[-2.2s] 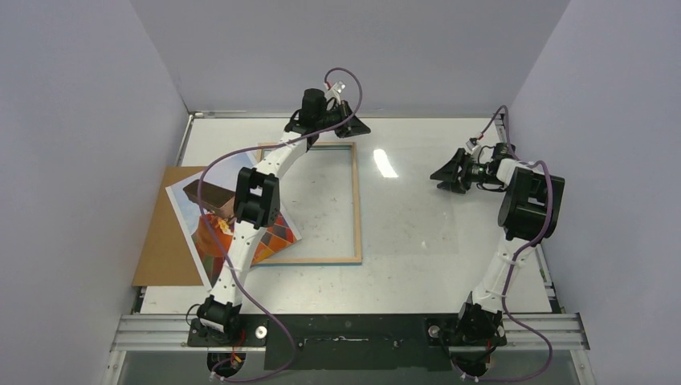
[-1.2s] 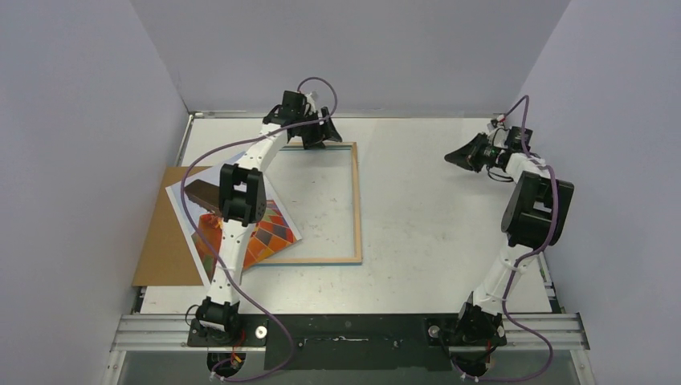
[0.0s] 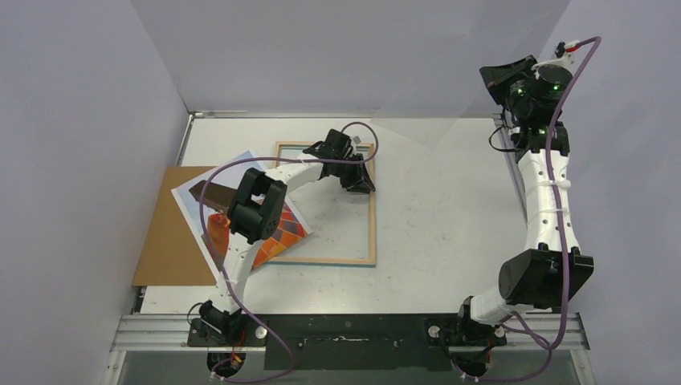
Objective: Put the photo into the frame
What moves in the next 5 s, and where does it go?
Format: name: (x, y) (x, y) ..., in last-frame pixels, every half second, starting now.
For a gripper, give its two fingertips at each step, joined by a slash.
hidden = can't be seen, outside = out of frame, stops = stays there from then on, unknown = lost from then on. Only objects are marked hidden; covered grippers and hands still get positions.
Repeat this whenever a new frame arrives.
wooden picture frame: (323, 203) (338, 202) (338, 202) (338, 202) (338, 202) (337, 202) (335, 203) (334, 203) (343, 196) (349, 191) (350, 189)
hot-air balloon photo: (238, 215) (251, 213) (251, 213) (247, 214) (237, 219) (228, 222) (224, 223) stops
clear plastic sheet: (461, 72) (478, 85) (472, 82) (467, 81) (465, 82) (460, 85) (451, 89) (441, 101) (427, 116) (396, 133) (357, 150)
robot's left gripper: (370, 191)/(375, 189) (409, 186)/(413, 184) (361, 194)/(368, 191) (322, 204)/(332, 204) (300, 211)/(307, 211) (278, 225)/(283, 225) (277, 212)/(289, 210) (273, 194)/(288, 192) (287, 193)/(292, 192) (295, 196)/(303, 193) (281, 188)/(296, 180)
robot's right gripper: (483, 69)/(484, 71) (497, 84)/(499, 86) (491, 75)/(493, 76) (480, 74)/(481, 76) (475, 79)/(476, 80) (473, 80)/(475, 82) (466, 84)/(468, 85) (456, 97)/(458, 98) (449, 102)/(450, 104) (428, 117)/(429, 118) (389, 127)/(390, 128)

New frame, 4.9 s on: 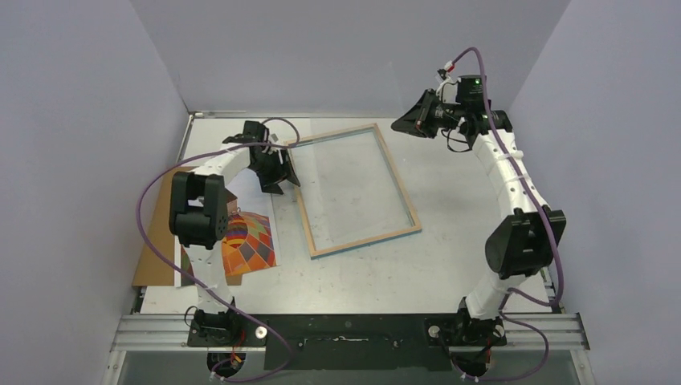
clear plastic sheet: (359, 149) (344, 163) (341, 166) (339, 170) (339, 171) (339, 173) (340, 177) stops
robot's left gripper: (284, 191)/(299, 184) (275, 182)/(288, 175) (278, 187)/(288, 182) (282, 185)/(290, 180) (286, 181)/(293, 176) (287, 180)/(294, 176) (288, 179)/(294, 175) (289, 177)/(295, 173) stops
robot's right gripper: (392, 126)/(393, 127) (373, 131)/(374, 132) (369, 136)/(370, 137) (368, 135)/(369, 136) (368, 132)/(369, 134) (368, 136)/(369, 138) (370, 145)/(371, 146) (373, 150)/(375, 151) (378, 158)/(380, 159) (375, 157)/(376, 159) (373, 150)/(374, 151)

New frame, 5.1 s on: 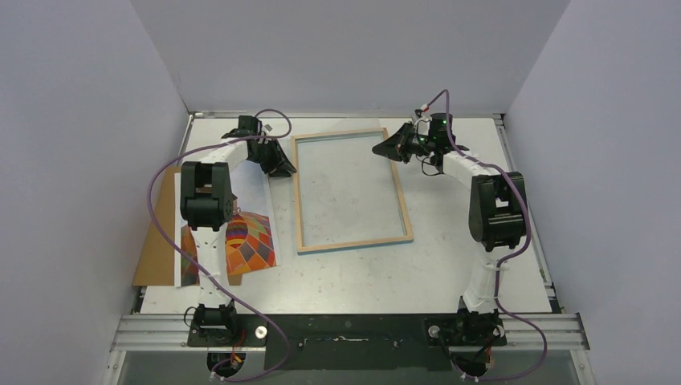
robot's right gripper: (373, 149)/(373, 151) (374, 154)/(375, 155) (369, 145)/(370, 146) (371, 152)/(371, 153) (372, 158)/(373, 159) (375, 167)/(376, 168) (376, 171)/(378, 171) (377, 170)/(378, 170) (375, 166)/(376, 166) (374, 162)/(375, 163) (373, 157)/(374, 157)

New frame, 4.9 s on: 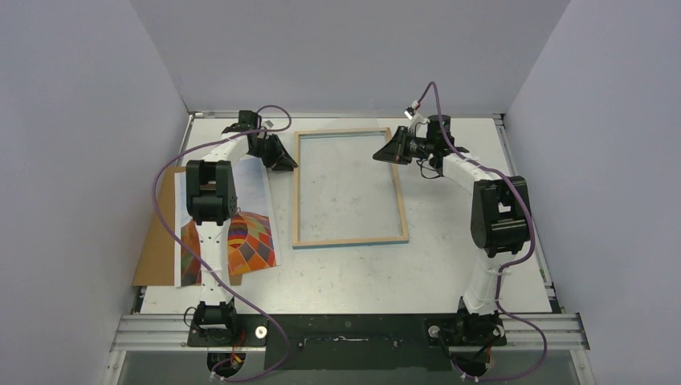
clear plastic sheet: (342, 182) (342, 182) (343, 184) (343, 183) (343, 182) (343, 185) (345, 187) (346, 188) (346, 188) (348, 189) (355, 194)
robot's left gripper: (294, 169)/(297, 166) (294, 168)/(297, 166) (294, 169)/(297, 166) (294, 169)/(297, 166) (294, 168)/(297, 165) (295, 168)/(297, 165) (294, 168)/(297, 165) (294, 168)/(297, 165) (291, 169)/(297, 164) (290, 171)/(301, 163) (303, 186)/(312, 180)
robot's right gripper: (373, 157)/(374, 157) (373, 157)/(374, 157) (377, 164)/(378, 164) (378, 160)/(379, 161) (376, 158)/(377, 158) (377, 164)/(378, 165) (378, 174)/(379, 174) (372, 177)/(377, 178) (379, 169)/(395, 177) (393, 177)/(413, 187) (390, 185)/(408, 197)

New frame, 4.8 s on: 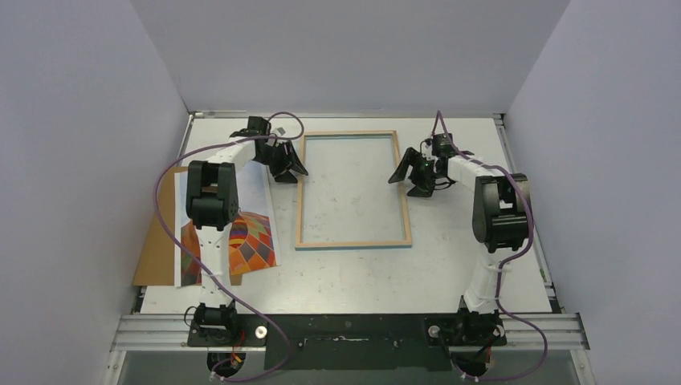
wooden picture frame: (351, 189) (364, 206) (370, 216) stops
hot-air balloon photo: (222, 223) (222, 223) (223, 222) (225, 221) (226, 220) (226, 219) (228, 219) (231, 218) (306, 168) (390, 175) (395, 171)
clear plastic sheet: (351, 189) (364, 206) (370, 216) stops
robot's left gripper: (298, 182)/(308, 175) (311, 201)/(322, 195) (288, 203)/(304, 196) (245, 205)/(249, 201) (238, 221)/(240, 218) (238, 221)/(240, 219) (238, 221)/(240, 219) (234, 212)/(243, 204) (232, 176)/(249, 162) (280, 191)/(298, 181) (289, 178)/(306, 169)
robot's right gripper: (389, 182)/(407, 194) (402, 201)/(421, 214) (408, 174)/(430, 186) (294, 188)/(310, 192) (266, 201)/(282, 204) (258, 209)/(273, 213) (252, 216)/(263, 222) (267, 221)/(269, 221) (331, 168)/(333, 168) (392, 166)/(395, 166) (394, 170)/(396, 169)

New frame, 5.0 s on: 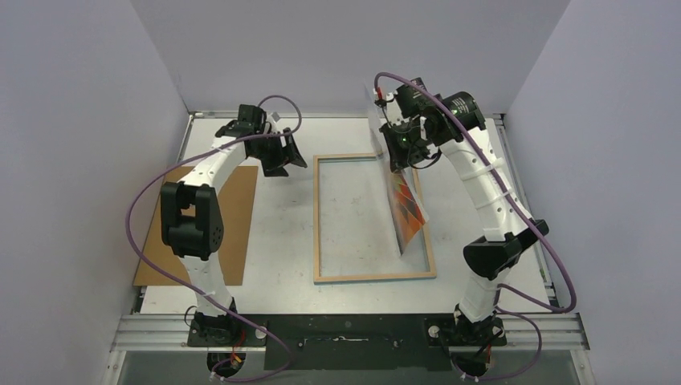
hot-air balloon photo: (396, 170) (377, 166) (367, 168) (363, 172) (357, 177) (346, 157) (335, 125) (316, 117) (321, 139) (338, 161) (346, 175)
robot's left gripper: (288, 173)/(305, 164) (265, 91)/(286, 95) (294, 98)/(300, 115) (302, 121)/(304, 140) (304, 140)/(304, 145) (302, 133)/(302, 135) (289, 86)/(290, 87) (281, 71)/(283, 72) (334, 141)/(335, 143) (342, 152)/(343, 154) (349, 164)/(350, 167)
robot's right gripper: (393, 169)/(395, 168) (395, 157)/(396, 155) (391, 156)/(392, 154) (388, 161)/(389, 159) (384, 164)/(385, 162) (377, 166)/(392, 140) (397, 103)/(428, 107) (378, 84)/(392, 113) (369, 98)/(381, 129) (376, 145)/(391, 173) (381, 157)/(385, 169)

